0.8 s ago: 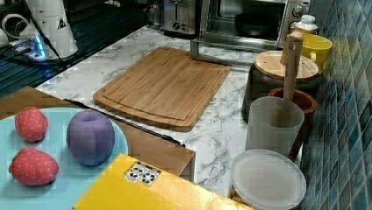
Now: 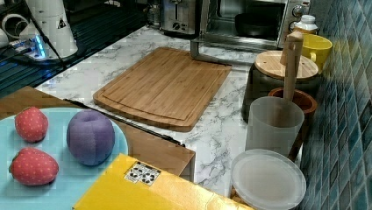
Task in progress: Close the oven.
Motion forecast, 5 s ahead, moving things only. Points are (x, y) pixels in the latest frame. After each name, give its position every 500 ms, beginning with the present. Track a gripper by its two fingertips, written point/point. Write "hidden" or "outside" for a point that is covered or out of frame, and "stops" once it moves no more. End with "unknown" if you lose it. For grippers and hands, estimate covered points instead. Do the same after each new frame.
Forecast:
robot gripper: outside outside (230, 52)/(228, 44) (232, 52)/(230, 44) (235, 52)/(233, 44) (237, 52)/(235, 45) (232, 53)/(233, 47) (226, 55)/(230, 49) (223, 55)/(227, 50) (220, 54)/(224, 50) (223, 44)/(226, 40)

